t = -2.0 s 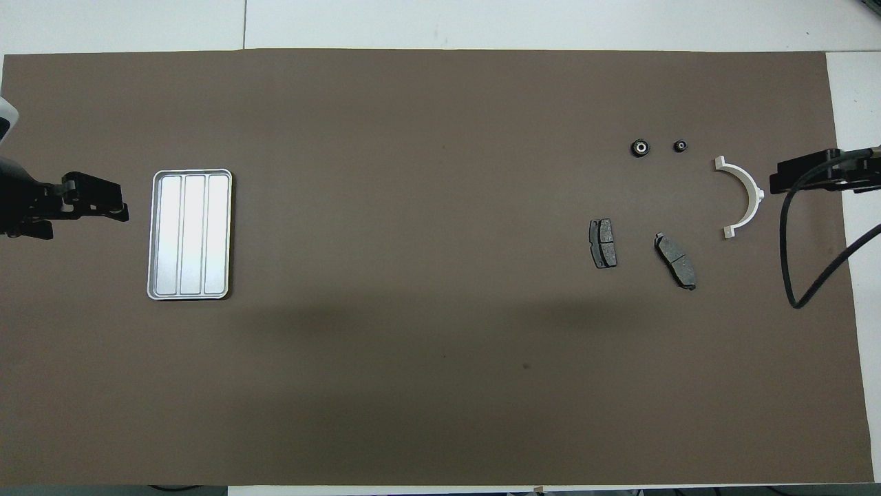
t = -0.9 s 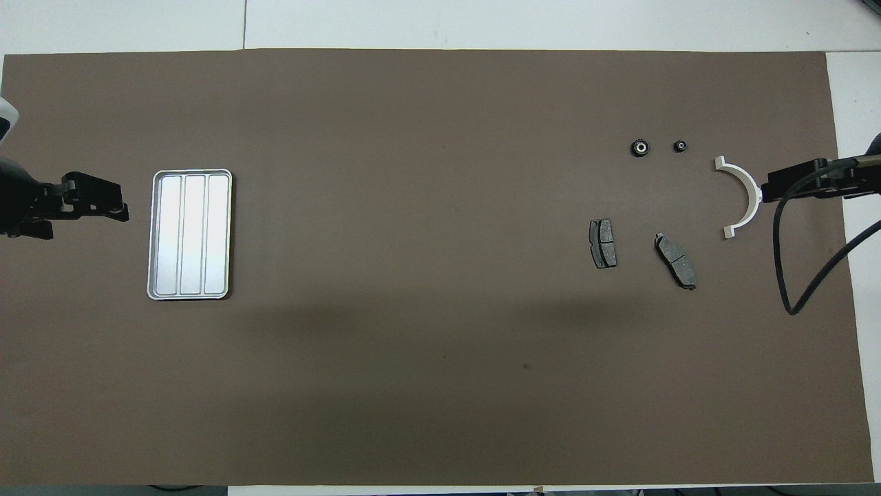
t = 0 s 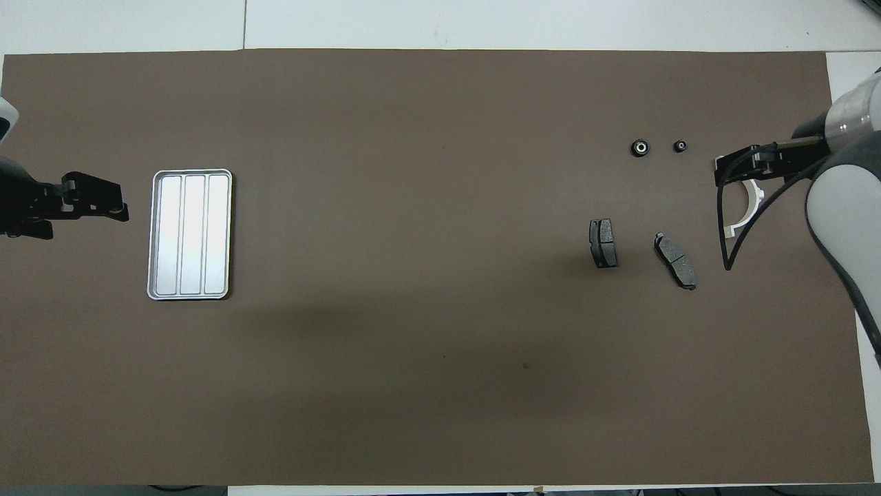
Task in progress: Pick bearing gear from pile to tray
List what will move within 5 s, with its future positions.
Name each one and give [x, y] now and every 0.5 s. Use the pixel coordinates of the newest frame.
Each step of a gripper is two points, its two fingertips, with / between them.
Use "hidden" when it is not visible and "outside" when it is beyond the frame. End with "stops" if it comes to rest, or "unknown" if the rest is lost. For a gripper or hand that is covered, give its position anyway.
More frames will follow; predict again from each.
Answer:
robot's right gripper: [785, 175]/[720, 179] [733, 165]/[678, 169] [693, 170]/[643, 172] [683, 157]/[635, 158] [679, 145]/[631, 145] [663, 149]/[616, 148] [665, 153]/[621, 152] [663, 157]/[625, 156] [661, 158]/[631, 157] [659, 156]/[631, 157] [651, 156]/[637, 156]

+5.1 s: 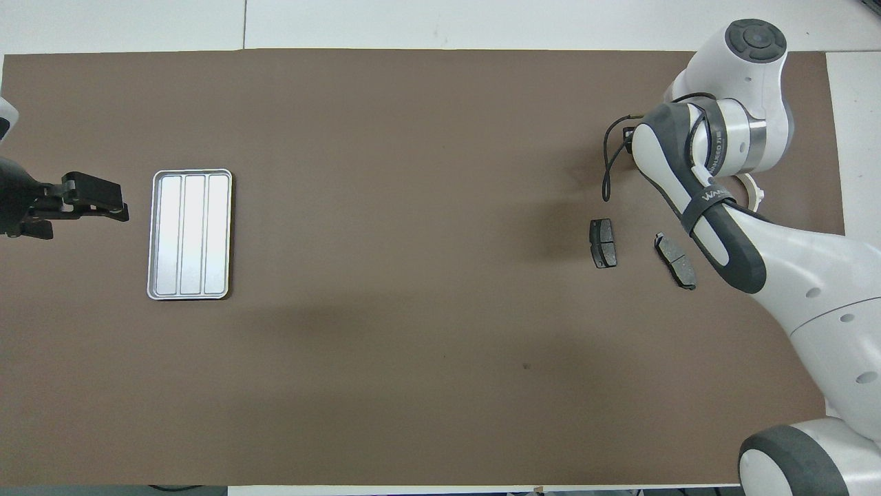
robot's left gripper: [119, 212]/[47, 229] [119, 212]/[47, 229] [119, 212]/[47, 229] [119, 212]/[47, 229] [119, 212]/[47, 229] [119, 212]/[47, 229] [119, 212]/[47, 229] [119, 212]/[47, 229] [119, 212]/[47, 229] [118, 208]/[47, 229] [188, 194]/[122, 217]
robot's right gripper: [651, 156]/[637, 156] [653, 158]/[638, 158] [654, 156]/[638, 156] [571, 169]/[553, 167] [466, 211]/[451, 203] [405, 232]/[393, 221] [383, 247]/[372, 236] [381, 249]/[371, 238] [380, 248]/[370, 237] [413, 223]/[377, 188] [563, 158]/[507, 140]

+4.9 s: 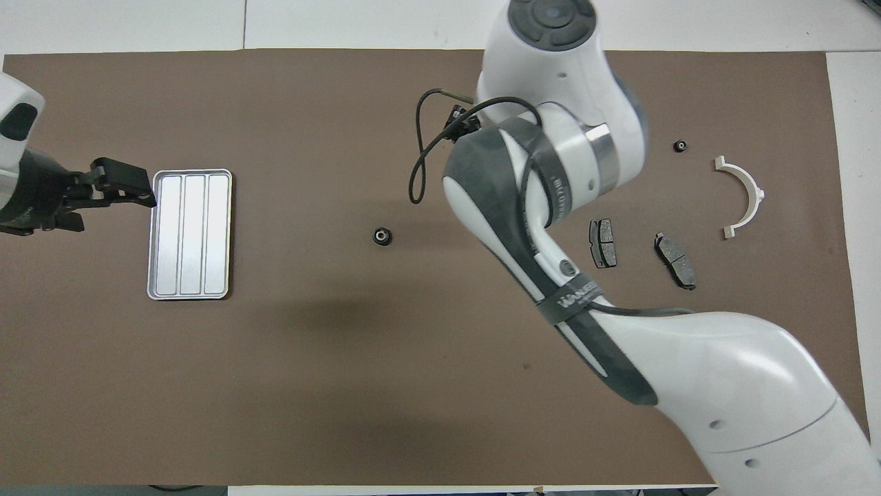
larger black bearing gear: [383, 237] [383, 237] [383, 237] [383, 237] [383, 237] [383, 237] [383, 237] [369, 235] [280, 231] [180, 249] [179, 256]
robot's left gripper: [147, 198]/[79, 221] [303, 182]/[248, 205] [377, 185]/[333, 210] [383, 205]/[342, 229] [392, 219]/[356, 241] [391, 221]/[359, 241] [390, 223]/[361, 241] [379, 228]/[364, 237] [275, 219]/[257, 227] [178, 240]/[159, 245] [174, 244]/[155, 248]
robot's right gripper: [518, 174]/[465, 150] [661, 127]/[603, 125] [733, 115]/[678, 122] [720, 121]/[669, 129] [716, 129]/[667, 136] [707, 136]/[663, 140] [704, 140]/[661, 144] [699, 142]/[664, 144] [696, 144]/[667, 146] [690, 149]/[670, 151] [685, 150]/[673, 151]

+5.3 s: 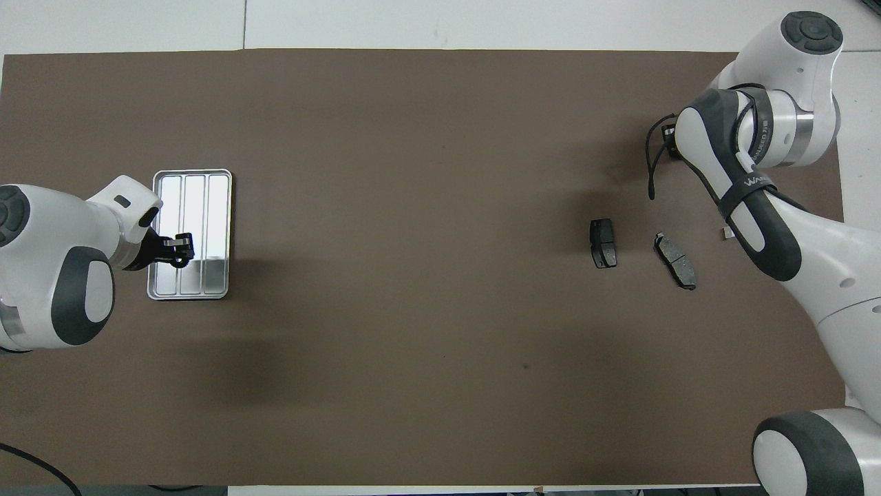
robot's left gripper: [186, 251]/[168, 254] [192, 254]/[175, 256] [198, 254]/[181, 256] [199, 252]/[178, 255] [175, 229]/[121, 235] [150, 227]/[90, 235] [127, 218]/[63, 226] [114, 210]/[45, 217] [105, 204]/[34, 212] [144, 196]/[76, 212] [297, 178]/[246, 206]
robot's right gripper: [685, 150]/[673, 151] [686, 156]/[674, 157] [615, 158]/[601, 156] [502, 194]/[489, 188] [427, 217]/[415, 208] [376, 245]/[366, 236] [374, 247]/[365, 239] [376, 248]/[368, 240] [381, 251]/[362, 233] [412, 218]/[373, 184] [540, 148]/[478, 128]

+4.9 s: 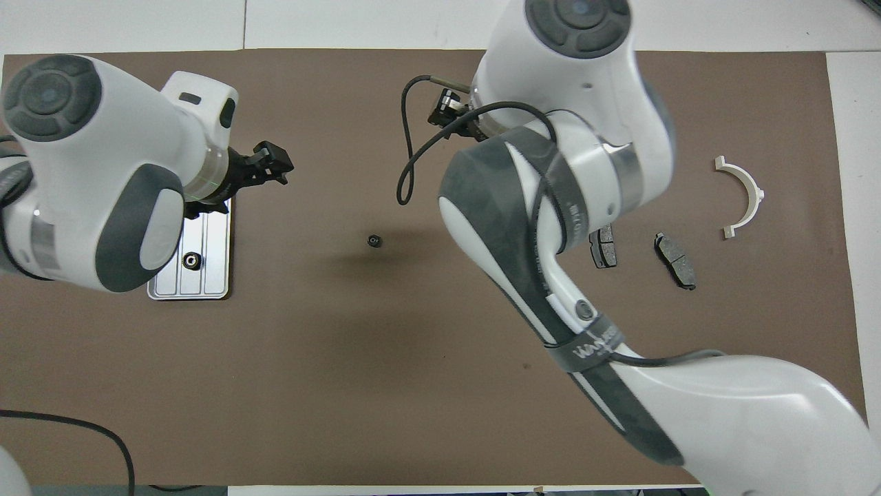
smaller black bearing gear: [374, 241] [374, 241] [374, 241] [374, 241] [374, 241] hidden hidden hidden hidden [193, 215] [187, 216]
robot's left gripper: [280, 177]/[226, 204] [377, 206]/[335, 232] [377, 216]/[338, 241] [380, 217]/[342, 243] [379, 224]/[351, 243] [377, 227]/[356, 242] [380, 230]/[360, 244] [374, 233]/[364, 240] [293, 214]/[282, 220] [191, 205]/[178, 209] [188, 207]/[176, 210]
robot's right gripper: [514, 157]/[455, 133] [713, 121]/[641, 120] [802, 163]/[723, 164] [806, 193]/[728, 193] [809, 194]/[732, 196] [820, 192]/[744, 196] stops

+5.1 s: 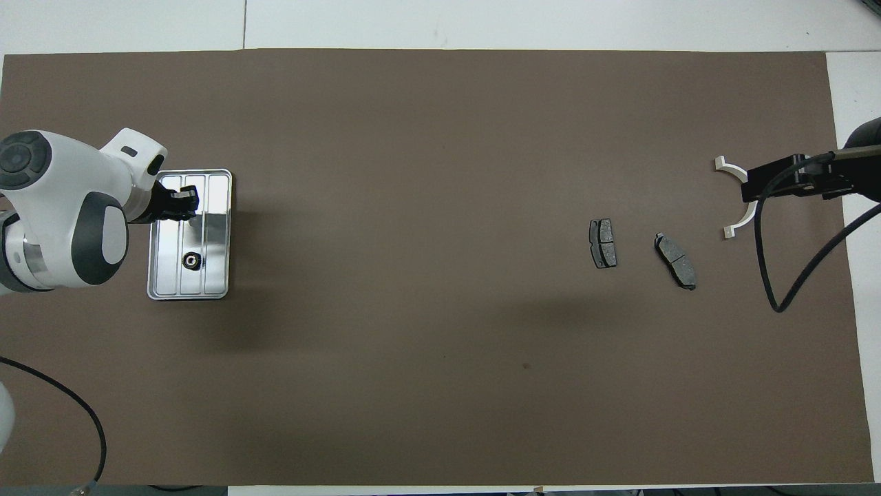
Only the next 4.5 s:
robot's left gripper: [189, 210]/[177, 214] [194, 216]/[182, 219] [198, 216]/[181, 221] [177, 195]/[125, 210] [112, 188]/[43, 206] [80, 204]/[4, 218] [79, 206]/[3, 220] [82, 204]/[7, 218] [86, 202]/[10, 215] [89, 203]/[13, 215]

